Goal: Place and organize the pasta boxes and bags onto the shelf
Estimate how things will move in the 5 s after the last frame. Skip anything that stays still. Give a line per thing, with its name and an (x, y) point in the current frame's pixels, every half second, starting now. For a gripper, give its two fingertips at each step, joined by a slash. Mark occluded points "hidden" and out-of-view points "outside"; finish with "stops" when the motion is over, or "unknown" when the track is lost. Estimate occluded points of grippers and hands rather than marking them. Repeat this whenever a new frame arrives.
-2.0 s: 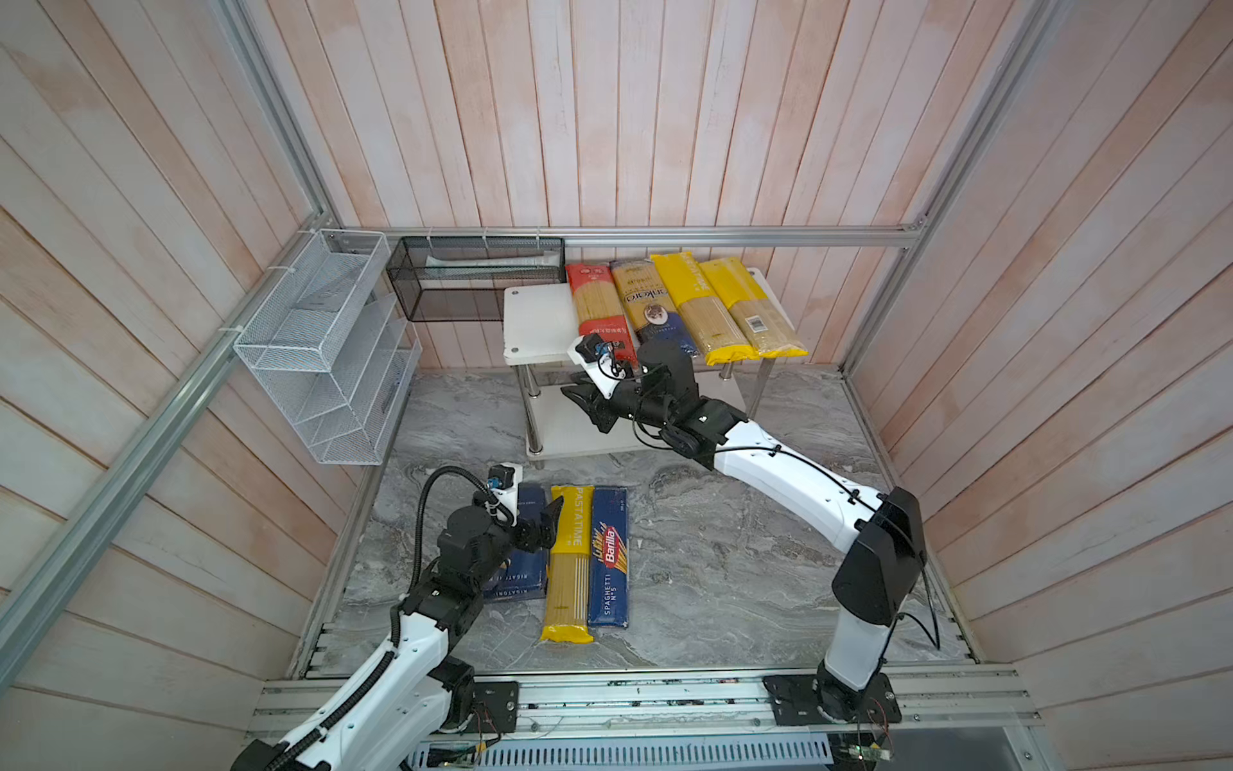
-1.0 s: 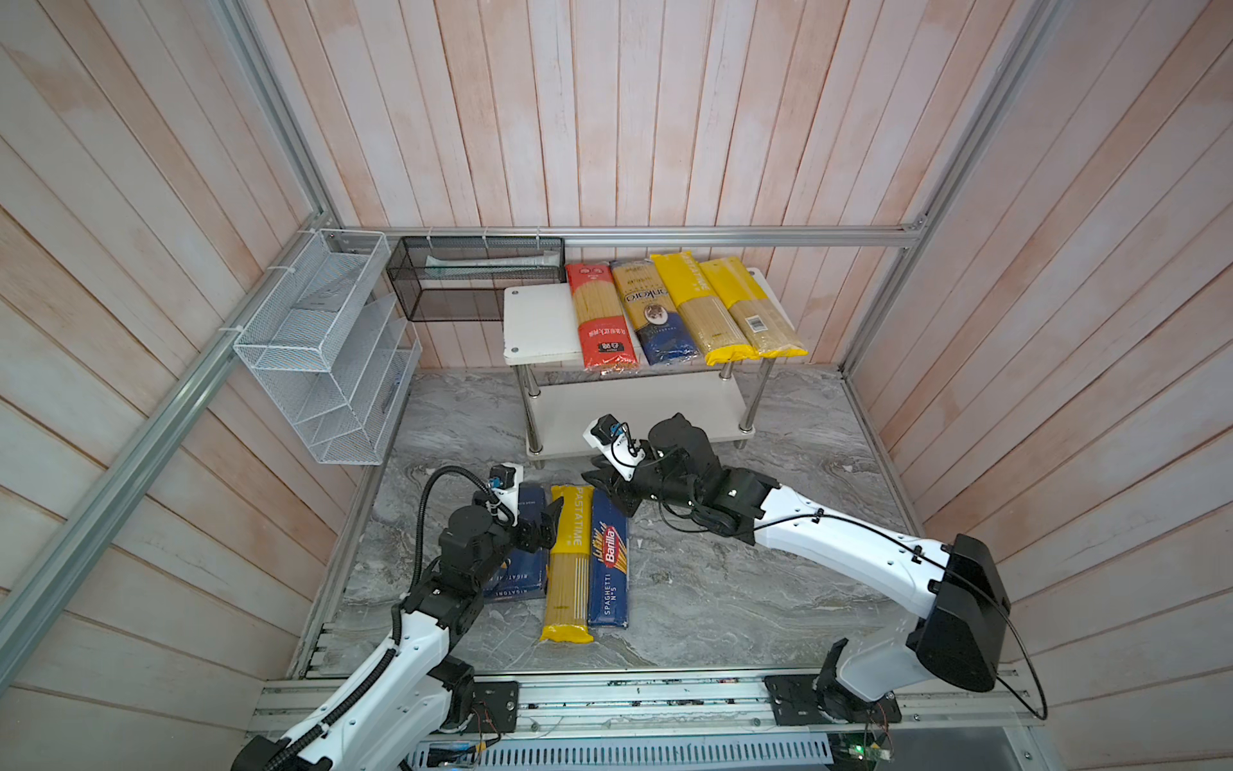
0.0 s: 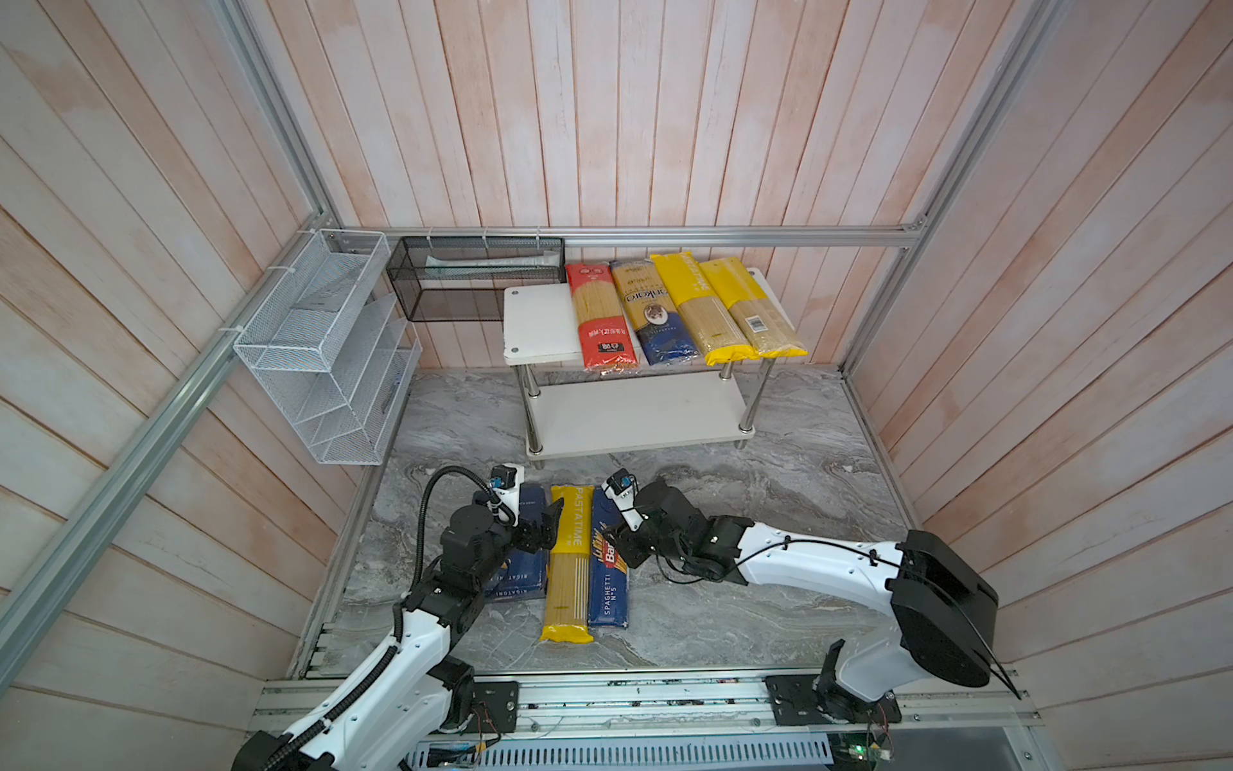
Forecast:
narrow blue spaghetti box: (609, 557) (609, 557) (609, 557) (609, 557) (609, 557) (616, 555) (638, 549) stops
robot's right gripper: (603, 534)/(618, 522) (600, 550)/(622, 538) (589, 549)/(618, 536) (599, 557)/(630, 544) (595, 561)/(626, 550) (604, 560)/(635, 549) (634, 554)/(664, 542) (626, 567)/(662, 544) (624, 575)/(660, 551) (628, 569)/(658, 552) (634, 562)/(652, 553)

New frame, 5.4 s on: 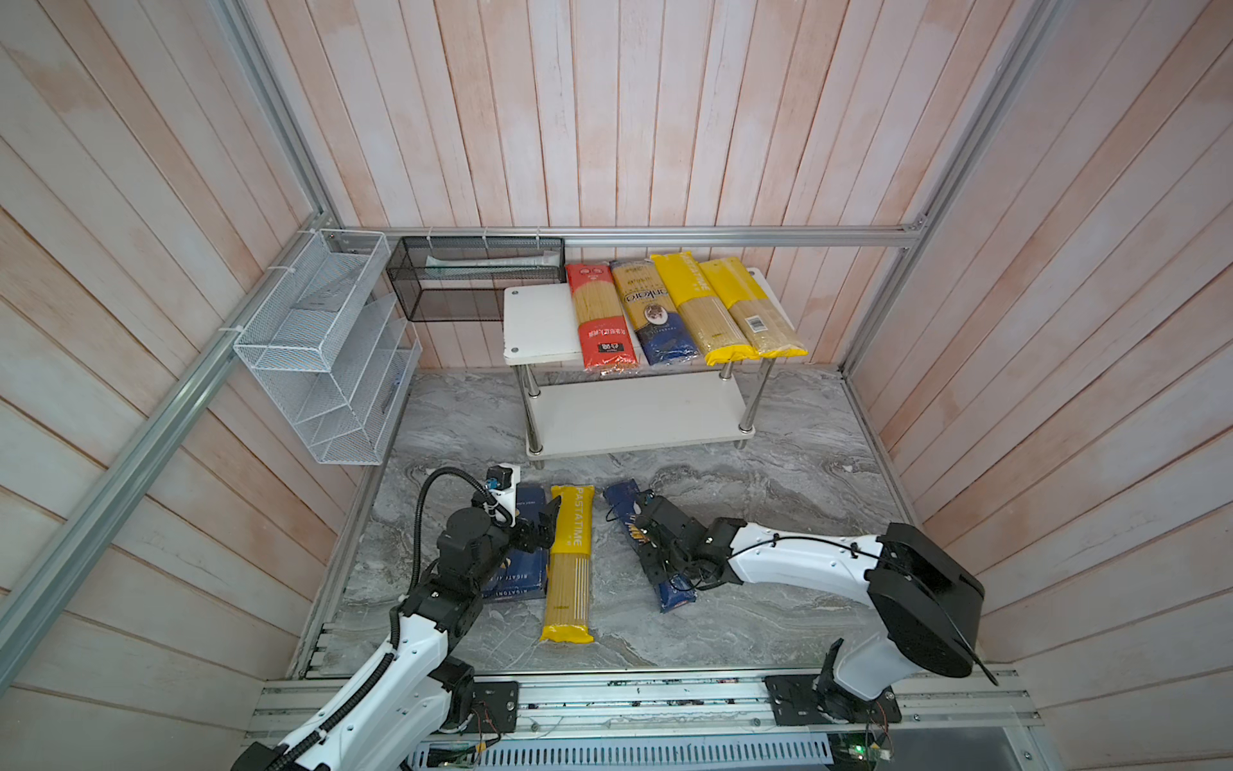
narrow blue spaghetti box: (649, 545) (676, 514) (703, 488) (717, 451) (719, 433) (719, 419) (719, 406) stops
robot's right gripper: (643, 558)/(659, 550) (667, 527)/(682, 523) (697, 501)/(712, 497) (711, 462)/(725, 459) (707, 444)/(720, 441) (708, 425)/(721, 423) (711, 418)/(725, 416) (706, 410)/(723, 408) (703, 406)/(726, 404) (714, 424)/(740, 424) (717, 439)/(744, 440)

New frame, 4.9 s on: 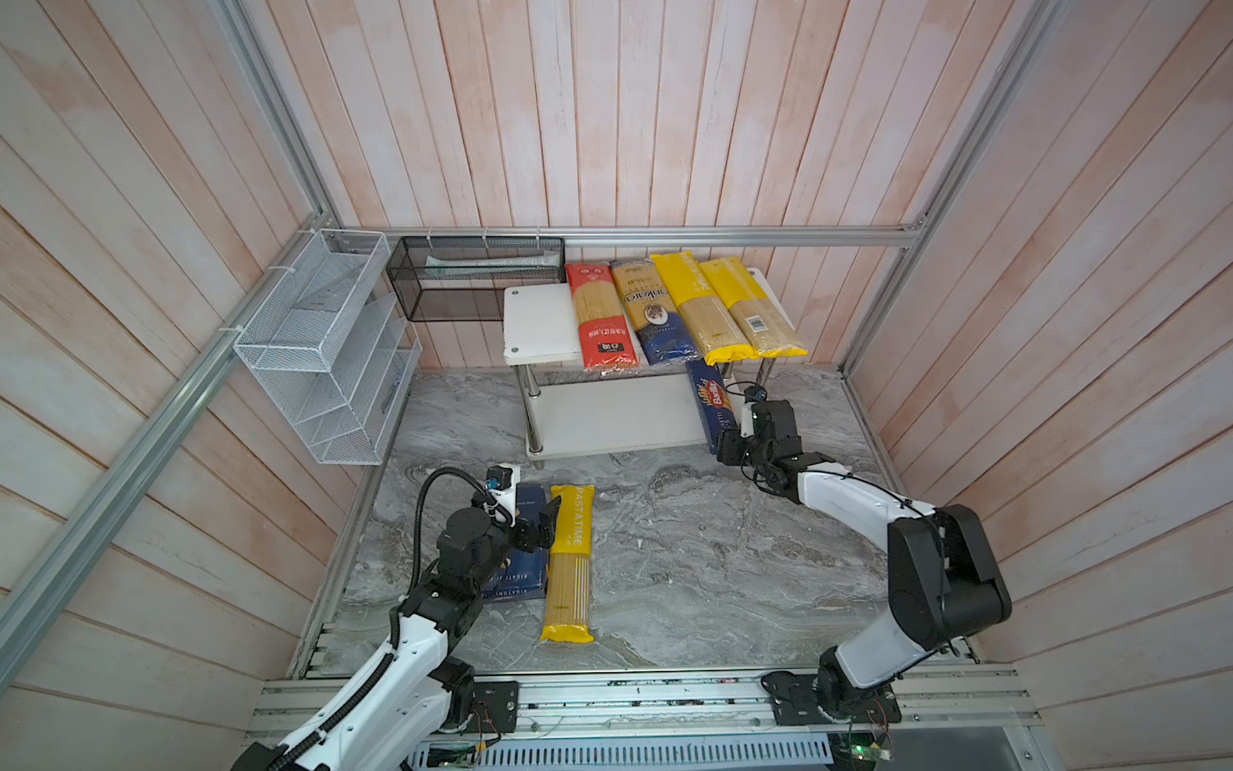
yellow spaghetti bag: (568, 563) (568, 563) (568, 563) (568, 563) (568, 563) (568, 563) (568, 563) (568, 563) (576, 561) (597, 555) (612, 549)
robot's right gripper: (716, 437)/(743, 438) (695, 455)/(721, 452) (627, 498)/(654, 483) (584, 569)/(613, 541) (578, 569)/(612, 545) (575, 570)/(611, 550) (571, 566)/(608, 547) (557, 567)/(594, 547) (566, 563)/(604, 541) (606, 550)/(644, 533) (608, 554)/(644, 531)

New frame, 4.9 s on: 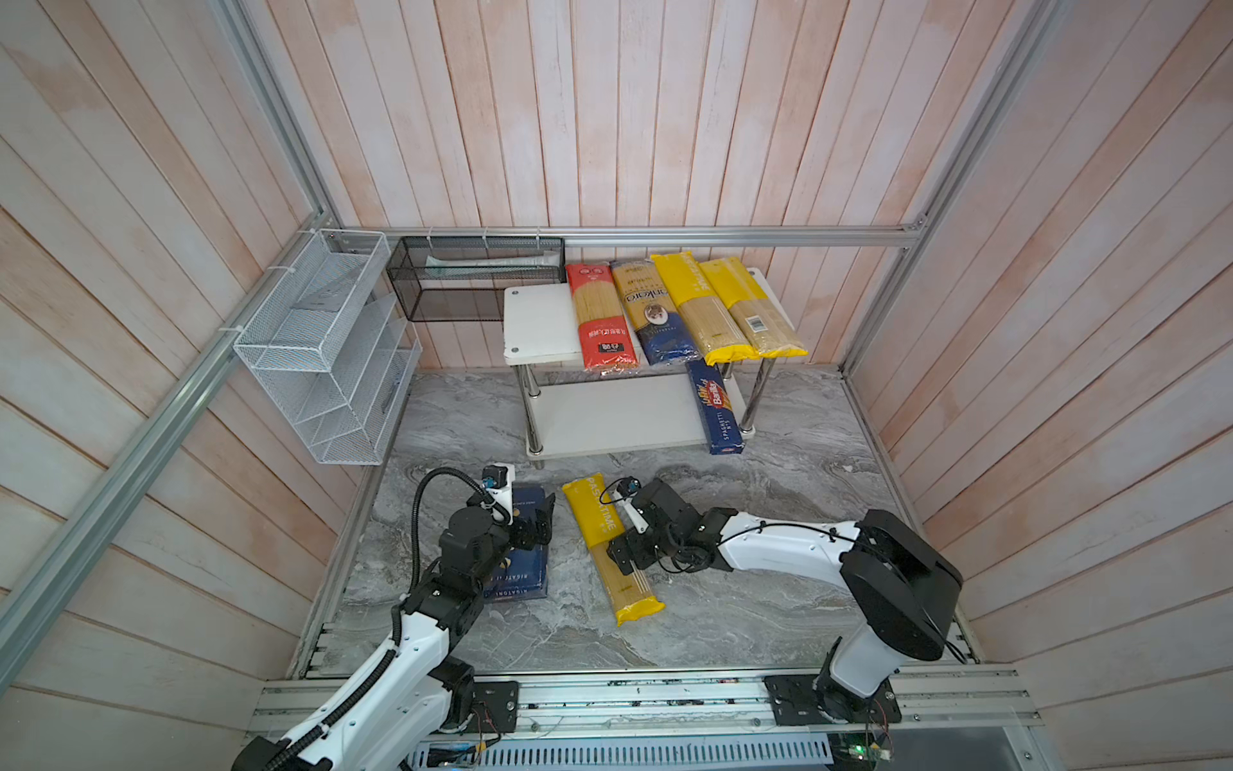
yellow spaghetti bag: (613, 549) (611, 549) (603, 549) (605, 548) (606, 544) (622, 540) (640, 536) (656, 507) (666, 478) (676, 453) (686, 435)
robot's right gripper: (609, 552)/(645, 530) (598, 568)/(634, 544) (582, 566)/(619, 542) (588, 565)/(621, 540) (594, 559)/(617, 543) (612, 550)/(623, 543) (632, 543)/(642, 538) (649, 513)/(659, 510) (657, 477)/(666, 475) (674, 460)/(683, 459) (682, 440)/(691, 438)

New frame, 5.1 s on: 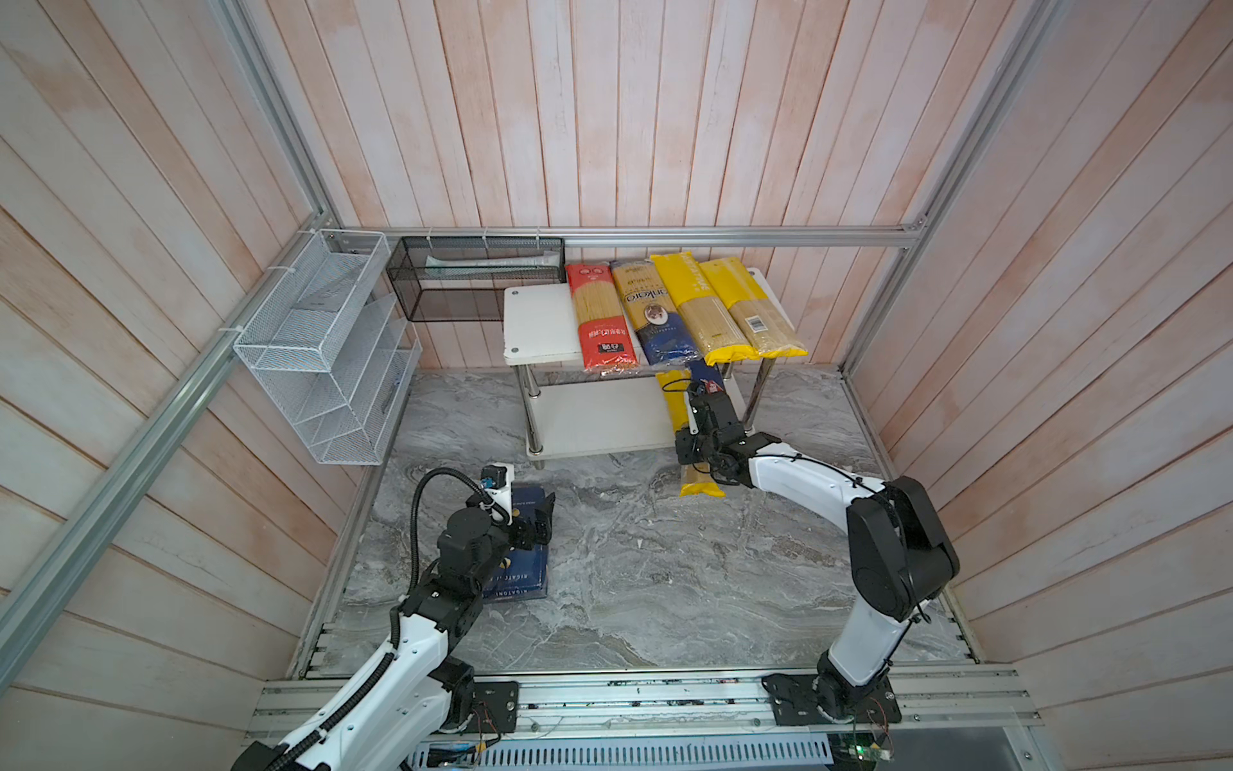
wide blue pasta box: (509, 542) (509, 542) (509, 542) (509, 542) (509, 542) (509, 542) (509, 542) (510, 541) (512, 540) (539, 542) (570, 551)
robot's left gripper: (506, 487)/(553, 496) (506, 488)/(553, 496) (506, 489)/(553, 498) (505, 487)/(552, 495) (505, 487)/(552, 496) (497, 493)/(544, 493) (470, 505)/(515, 486) (467, 527)/(508, 504) (477, 521)/(519, 502) (519, 498)/(560, 487) (583, 494)/(623, 493)
robot's right gripper: (682, 437)/(691, 436) (683, 420)/(692, 419) (674, 413)/(683, 412) (674, 411)/(683, 410) (669, 404)/(688, 403) (667, 424)/(689, 421) (632, 499)/(652, 488) (630, 510)/(647, 497) (640, 510)/(657, 497) (660, 511)/(679, 503) (656, 524)/(674, 518)

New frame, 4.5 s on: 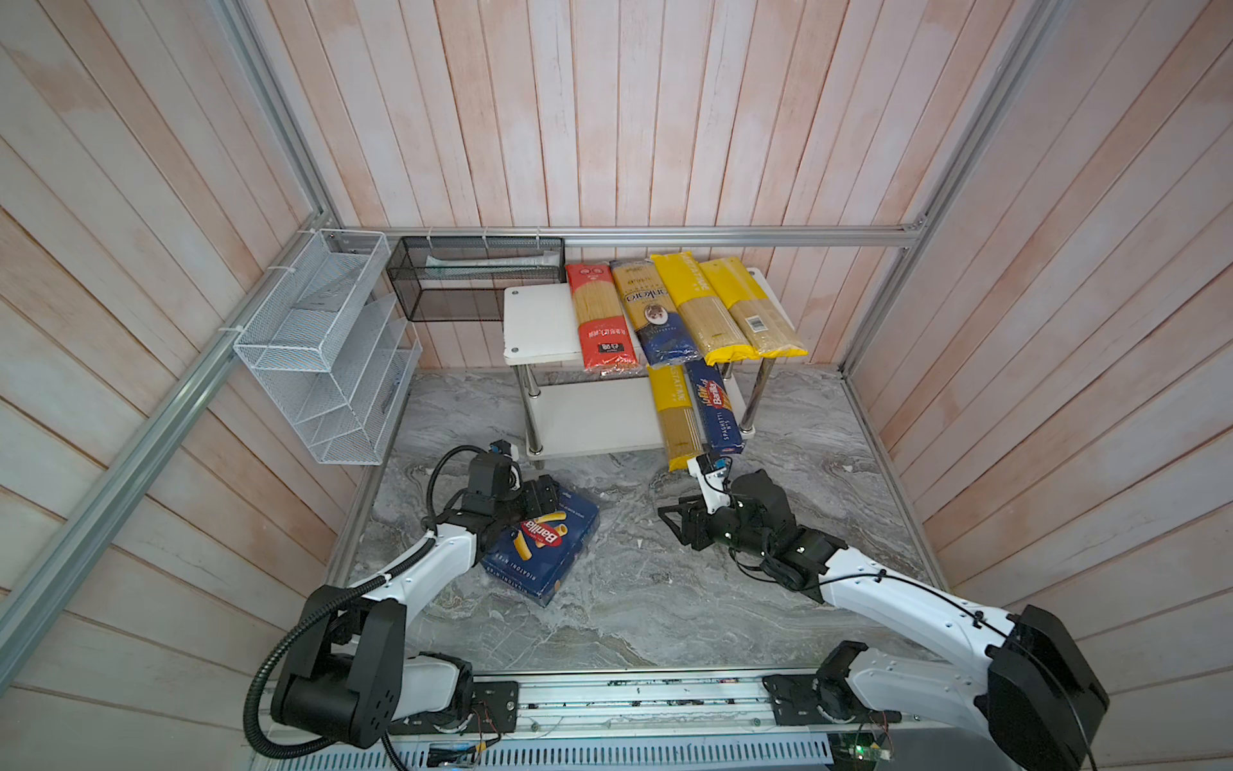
wide blue pasta box: (539, 542) (570, 551) (570, 551) (570, 551) (570, 551) (574, 546) (581, 536) (596, 498) (612, 452) (615, 417) (607, 414)
robot's left gripper: (519, 498)/(560, 487) (583, 494)/(623, 493) (519, 526)/(563, 509) (499, 576)/(541, 548) (516, 576)/(555, 549) (521, 570)/(562, 548) (535, 556)/(577, 542) (548, 521)/(592, 512) (562, 461)/(605, 455) (568, 414)/(610, 409) (556, 398)/(601, 396)
robot's right gripper: (660, 511)/(679, 503) (656, 524)/(674, 518) (628, 518)/(643, 510) (610, 537)/(623, 527) (603, 541)/(617, 530) (603, 545)/(617, 535) (609, 532)/(621, 525) (619, 499)/(632, 493) (637, 455)/(650, 451) (640, 411)/(652, 409) (639, 404)/(656, 401)

